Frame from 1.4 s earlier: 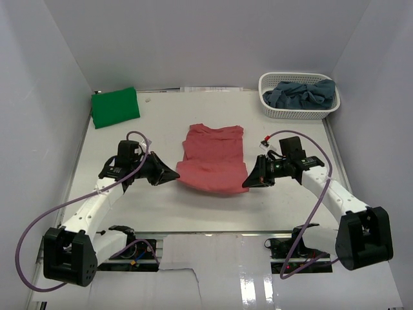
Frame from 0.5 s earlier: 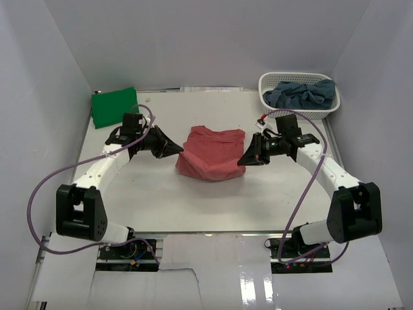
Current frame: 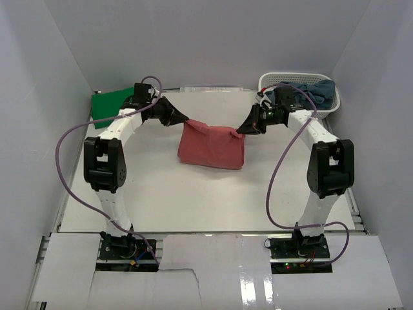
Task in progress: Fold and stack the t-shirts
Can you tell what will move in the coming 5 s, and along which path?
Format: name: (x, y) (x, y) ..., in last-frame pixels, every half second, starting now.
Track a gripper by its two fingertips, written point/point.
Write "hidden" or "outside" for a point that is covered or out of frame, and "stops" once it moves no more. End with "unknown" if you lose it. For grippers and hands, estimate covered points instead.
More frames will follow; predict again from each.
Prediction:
red t-shirt: (212, 146) (212, 142) (213, 139) (213, 136) (213, 136) (213, 136) (213, 136) (213, 137) (211, 135) (208, 133) (208, 133)
robot's left gripper: (188, 119)/(188, 119) (190, 119)/(190, 119) (190, 113)/(190, 113) (185, 109)/(188, 104) (187, 99)/(191, 96) (204, 111)/(204, 111) (205, 118)/(205, 118) (203, 120)/(203, 120) (197, 120)/(197, 120) (188, 92)/(188, 92) (200, 134)/(200, 134)
robot's right gripper: (237, 132)/(237, 132) (240, 124)/(240, 124) (242, 124)/(242, 124) (242, 115)/(247, 119) (241, 109)/(241, 109) (225, 114)/(225, 114) (230, 120)/(230, 120) (232, 124)/(232, 124) (238, 120)/(238, 120) (233, 113)/(233, 113) (211, 132)/(211, 132)

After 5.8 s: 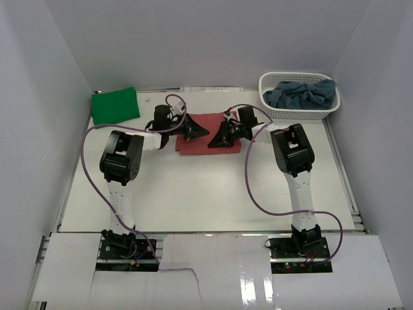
red t-shirt: (208, 134) (208, 134) (208, 134) (208, 134) (208, 134) (208, 134) (208, 134) (209, 134) (210, 134) (210, 134) (190, 125)
robot's left gripper: (208, 133)/(208, 133) (208, 137)/(208, 137) (207, 139)/(207, 139) (207, 146)/(207, 146) (205, 142)/(205, 142) (180, 129)/(189, 122) (169, 138)/(182, 131) (176, 137)/(186, 131) (183, 137)/(188, 133) (186, 137)/(186, 137) (169, 127)/(169, 127)
robot's right gripper: (208, 145)/(208, 145) (209, 147)/(209, 147) (214, 137)/(214, 137) (223, 130)/(223, 130) (223, 130)/(223, 130) (224, 123)/(230, 126) (233, 116)/(239, 118) (235, 120)/(242, 123) (237, 121)/(243, 123) (239, 120)/(245, 122) (240, 119)/(246, 122)

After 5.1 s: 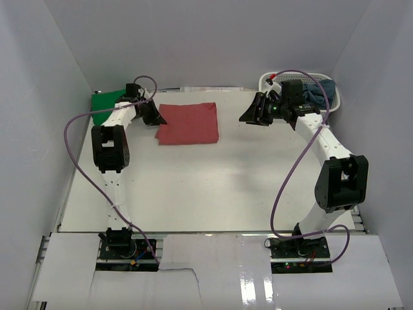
red t-shirt: (188, 124) (176, 111) (157, 103) (139, 94) (126, 98) (120, 101) (119, 104) (115, 106) stops
green folded t-shirt: (116, 107) (116, 107) (116, 107) (116, 107) (116, 107) (111, 109) (110, 109) (108, 111) hidden hidden hidden
robot's left gripper: (166, 123)/(166, 123) (155, 107)/(155, 107) (137, 99)/(137, 99) (121, 82)/(121, 82) (107, 89)/(107, 89) (98, 94)/(98, 94) (95, 107)/(95, 107) (82, 120)/(88, 113) (98, 88)/(109, 84) (113, 111)/(124, 107) (106, 112)/(127, 104)
robot's right gripper: (240, 119)/(246, 121) (240, 121)/(246, 123) (240, 123)/(246, 126) (239, 134)/(245, 137) (238, 137)/(244, 139) (237, 139)/(243, 141) (237, 140)/(244, 143) (237, 145)/(243, 147) (236, 149)/(242, 151) (235, 148)/(242, 150) (232, 149)/(243, 149)

